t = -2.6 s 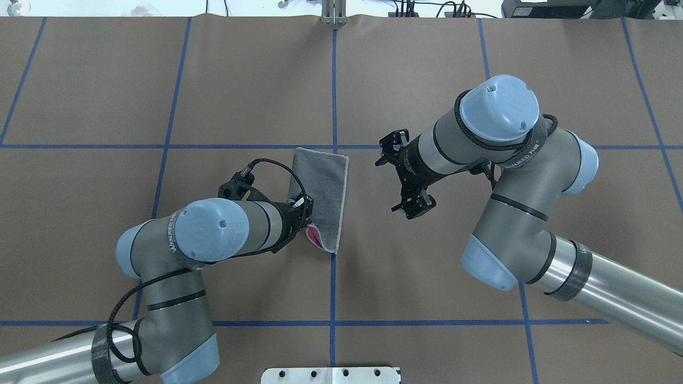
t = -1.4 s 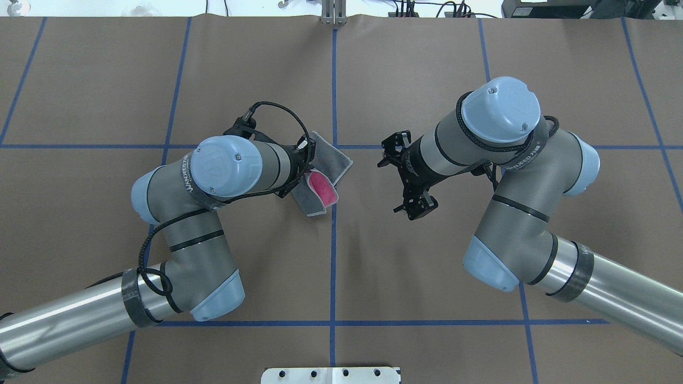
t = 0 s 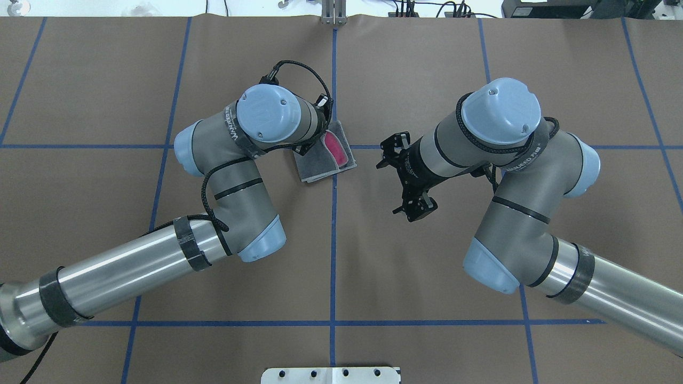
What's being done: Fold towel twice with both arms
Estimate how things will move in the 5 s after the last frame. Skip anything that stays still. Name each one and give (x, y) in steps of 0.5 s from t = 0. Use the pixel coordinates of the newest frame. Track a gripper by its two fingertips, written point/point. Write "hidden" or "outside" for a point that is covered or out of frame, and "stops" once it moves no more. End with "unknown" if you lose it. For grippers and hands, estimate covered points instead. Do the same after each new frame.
gray towel with pink inner side: (323, 151) (328, 147) (332, 143) (336, 142) stops
robot's left gripper: (325, 126)/(325, 126) (334, 121)/(334, 120) (342, 118)/(342, 118) (350, 116)/(351, 115) (358, 121)/(368, 102) (358, 117)/(378, 82) (323, 116)/(342, 80) (261, 128)/(281, 92) (251, 131)/(272, 94) stops
robot's right gripper: (381, 169)/(396, 210) (389, 166)/(405, 207) (400, 167)/(419, 206) (408, 167)/(426, 206) (415, 169)/(433, 208) (415, 171)/(434, 210) (383, 168)/(401, 206) (348, 152)/(365, 188) (340, 154)/(356, 183) (340, 150)/(355, 175) (343, 149)/(356, 171)

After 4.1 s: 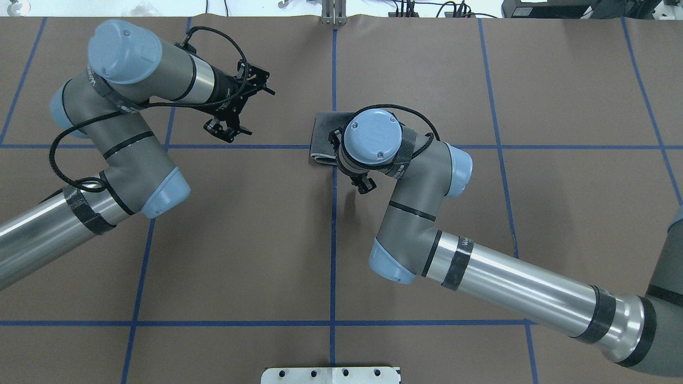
gray towel with pink inner side: (340, 140) (340, 140) (340, 140) (341, 140) (341, 140) (344, 139) (348, 138) (358, 139) stops
robot's left gripper: (250, 131)/(272, 95) (251, 133)/(272, 97) (252, 135)/(273, 99) (251, 135)/(273, 99) (252, 135)/(273, 100) (255, 136)/(276, 101) (259, 140)/(280, 105) (260, 141)/(281, 106) (260, 141)/(281, 107) (260, 142)/(281, 107) (251, 138)/(274, 104)
robot's right gripper: (340, 154)/(356, 181) (340, 149)/(355, 173) (343, 149)/(356, 171) (348, 158)/(350, 161) (350, 149)/(351, 149) (358, 140)/(358, 140) (370, 140)/(370, 141) (382, 143)/(382, 143) (387, 141)/(387, 141) (388, 127)/(398, 141) (403, 104)/(427, 134)

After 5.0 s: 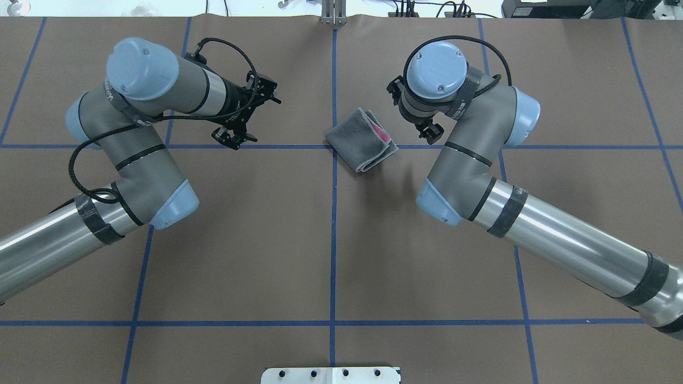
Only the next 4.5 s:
robot's left gripper: (254, 138)/(276, 104) (176, 160)/(209, 137) (46, 179)/(88, 179) outside outside outside outside outside outside outside
robot's right gripper: (400, 105)/(423, 134) (466, 105)/(498, 129) (565, 127)/(606, 139) (654, 152)/outside outside outside outside stops

